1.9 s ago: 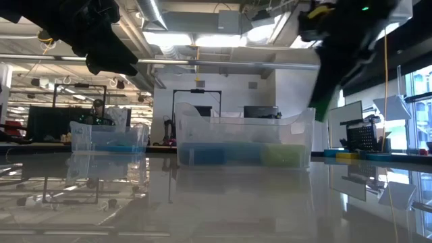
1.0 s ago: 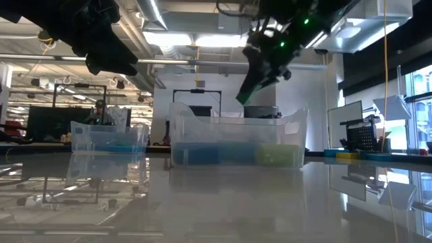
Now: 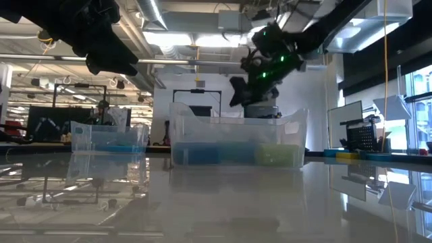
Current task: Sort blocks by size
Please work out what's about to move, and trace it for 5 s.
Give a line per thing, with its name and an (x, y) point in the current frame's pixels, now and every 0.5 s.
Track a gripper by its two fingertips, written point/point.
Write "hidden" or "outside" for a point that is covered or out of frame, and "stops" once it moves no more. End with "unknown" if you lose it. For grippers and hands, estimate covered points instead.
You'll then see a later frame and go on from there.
large yellow block: hidden hidden hidden hidden hidden hidden hidden hidden (344, 71) (324, 84) (290, 106)
robot's right gripper: (230, 105)/(241, 106) (255, 63)/(261, 68) (327, 41)/(331, 57) (399, 62)/(414, 69) outside outside outside outside (373, 91)/(375, 99) (285, 65)/(289, 73) (260, 104)/(266, 107)

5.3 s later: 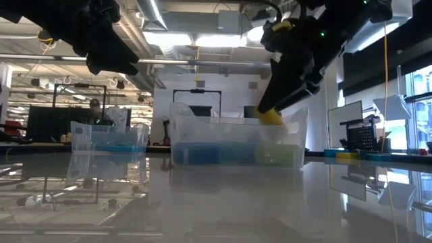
large yellow block: (270, 119) (268, 128) (266, 136) (265, 142) stops
robot's right gripper: (260, 112)/(267, 114) (272, 105)/(278, 115) (323, 79)/(328, 94) (422, 89)/(427, 102) outside outside outside outside outside outside outside

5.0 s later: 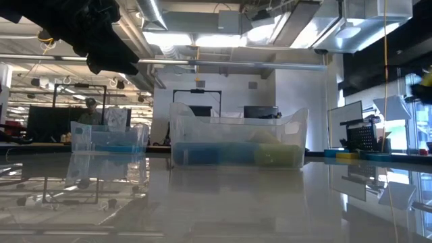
red cylinder block: hidden hidden (394, 109) (326, 104) (257, 99) (244, 118) (234, 142) stops
robot's right gripper: outside outside (361, 106)/(367, 111) (268, 52)/(275, 60) (238, 87)/(246, 90) (224, 94)/(236, 102) (214, 82)/(231, 97) (283, 53)/(282, 86) outside/(415, 106) outside outside

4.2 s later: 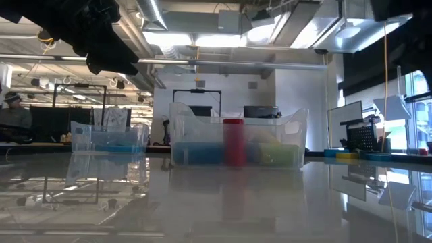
dark blue block: hidden hidden hidden hidden hidden (375, 83) (306, 72) (230, 58) (193, 65) (164, 84) (150, 93)
robot's left gripper: (138, 72)/(138, 63) (138, 72)/(138, 63) (138, 72)/(138, 63) (138, 72)/(138, 63) (138, 72)/(138, 62) (138, 72)/(138, 62) (143, 64)/(142, 55) (140, 32)/(138, 20) (136, 20)/(133, 6) stops
robot's right gripper: outside outside outside outside outside (424, 99)/(417, 100) (276, 57)/(277, 57) (212, 44)/(215, 46) (185, 60)/(188, 61) (159, 74)/(162, 75) (141, 77)/(144, 78)

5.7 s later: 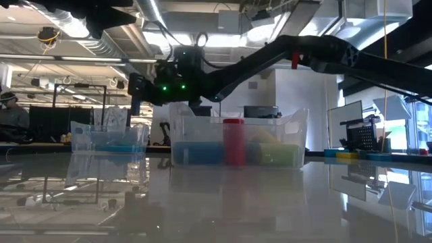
dark blue block: (136, 103) (121, 144) stops
robot's right gripper: (136, 93)/(139, 94) (132, 97)/(142, 100) (140, 71)/(150, 74) (180, 44)/(189, 44) (241, 48)/(250, 48) (286, 70)/(294, 67) (316, 98)/(323, 93) (333, 126)/(340, 120) (337, 149)/(345, 144) (341, 150)/(341, 150) (345, 148)/(345, 148)

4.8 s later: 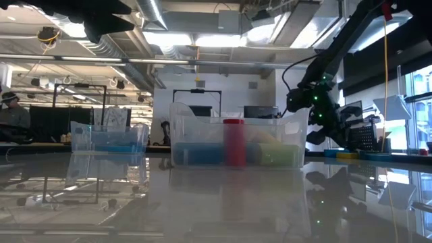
flat yellow block: (348, 155) (348, 155) (346, 155) (342, 156) (338, 156) (334, 157) (331, 154) (313, 134) (252, 89) (216, 82) (172, 83)
robot's left gripper: (134, 27)/(131, 14) (134, 27)/(131, 14) (134, 27)/(131, 14) (134, 27)/(131, 14) (134, 27)/(131, 14) (134, 27)/(131, 14) (134, 27)/(131, 14) (134, 26)/(131, 13) (133, 23)/(130, 9) (131, 18)/(127, 4) (131, 17)/(127, 3)
robot's right gripper: (343, 147)/(343, 147) (345, 151)/(346, 150) (343, 155)/(343, 155) (324, 145)/(324, 144) (326, 132)/(331, 130) (329, 159)/(342, 155) (332, 161)/(338, 159) (313, 137)/(319, 136) (249, 91)/(255, 94) (213, 82)/(218, 87) (170, 85)/(175, 89)

